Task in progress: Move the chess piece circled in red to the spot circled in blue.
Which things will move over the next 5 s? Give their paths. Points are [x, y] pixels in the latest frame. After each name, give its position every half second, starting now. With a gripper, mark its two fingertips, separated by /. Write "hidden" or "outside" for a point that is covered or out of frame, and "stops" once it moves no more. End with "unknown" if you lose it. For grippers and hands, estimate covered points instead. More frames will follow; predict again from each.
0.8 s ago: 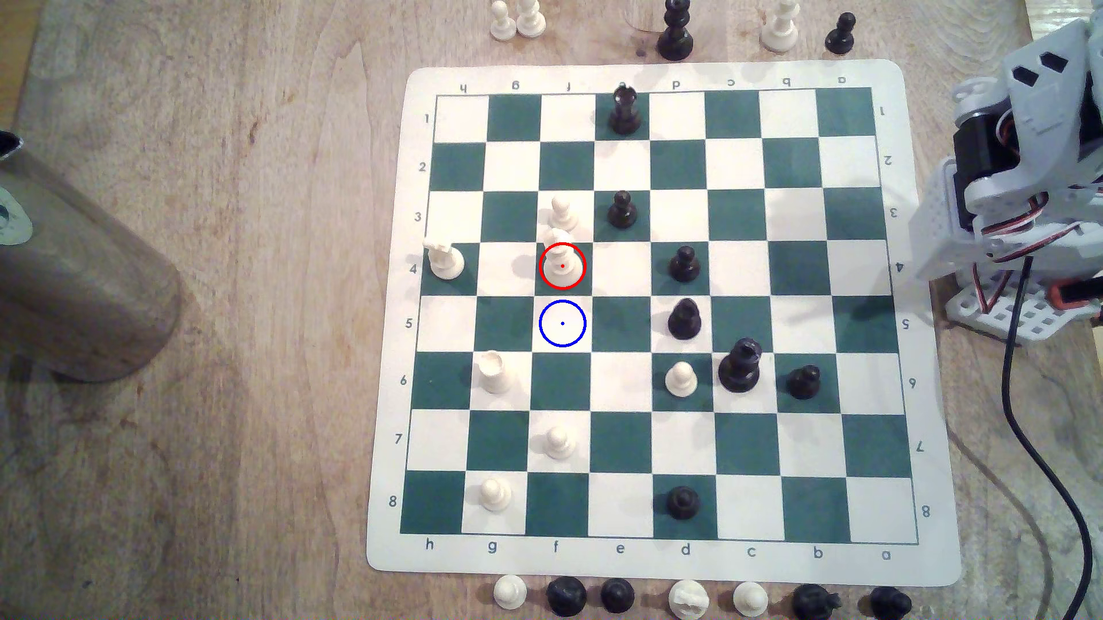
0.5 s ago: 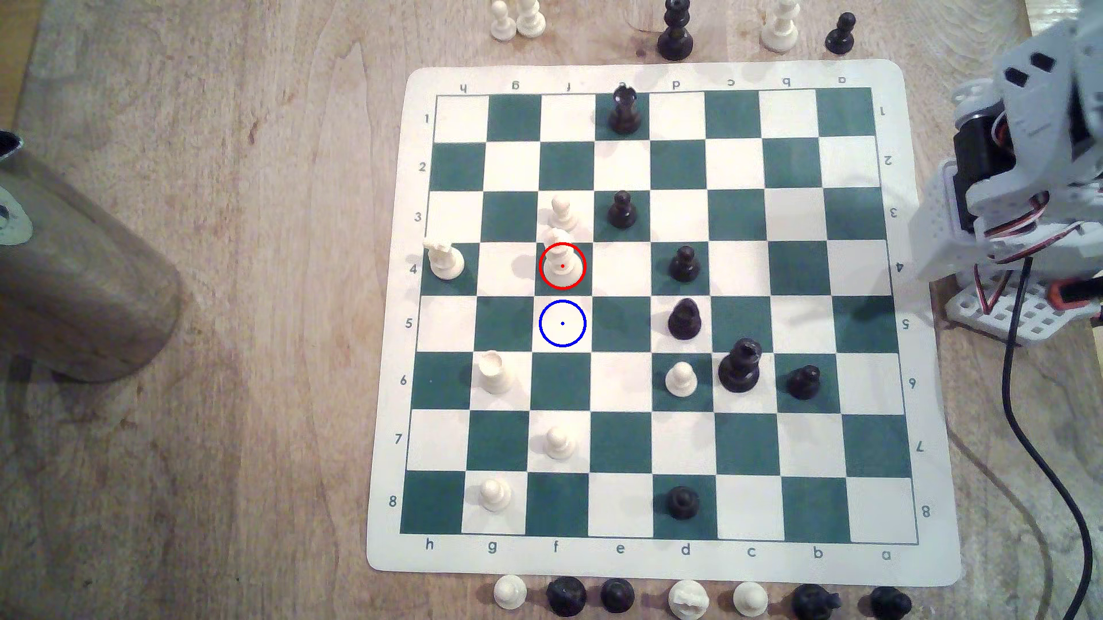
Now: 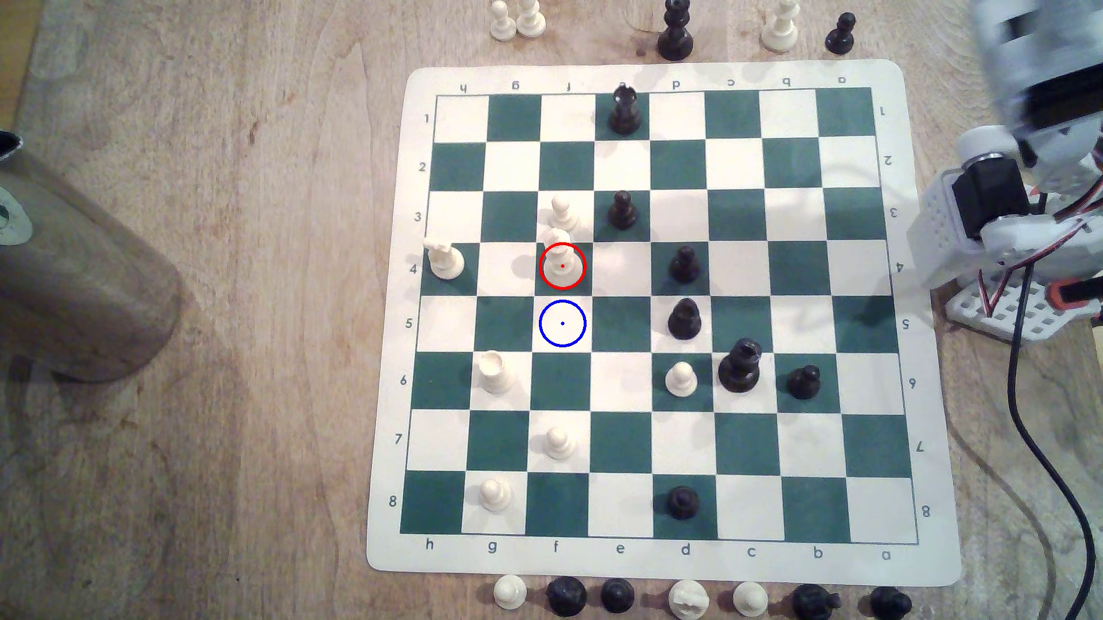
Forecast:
white chess piece: [560, 258] [560, 258] [560, 258] [560, 258] [560, 258] [560, 258] [560, 258] [560, 258] [556, 248] [547, 273] [551, 305]
gripper: outside [693, 109]/[693, 108] [649, 187]/[648, 168] [569, 225]/[569, 191] [546, 238]/[549, 205] [541, 243]/[545, 210] [547, 256]/[550, 229] [548, 258]/[549, 241] [544, 261]/[545, 247] [550, 287]/[549, 271] [543, 308]/[542, 293]

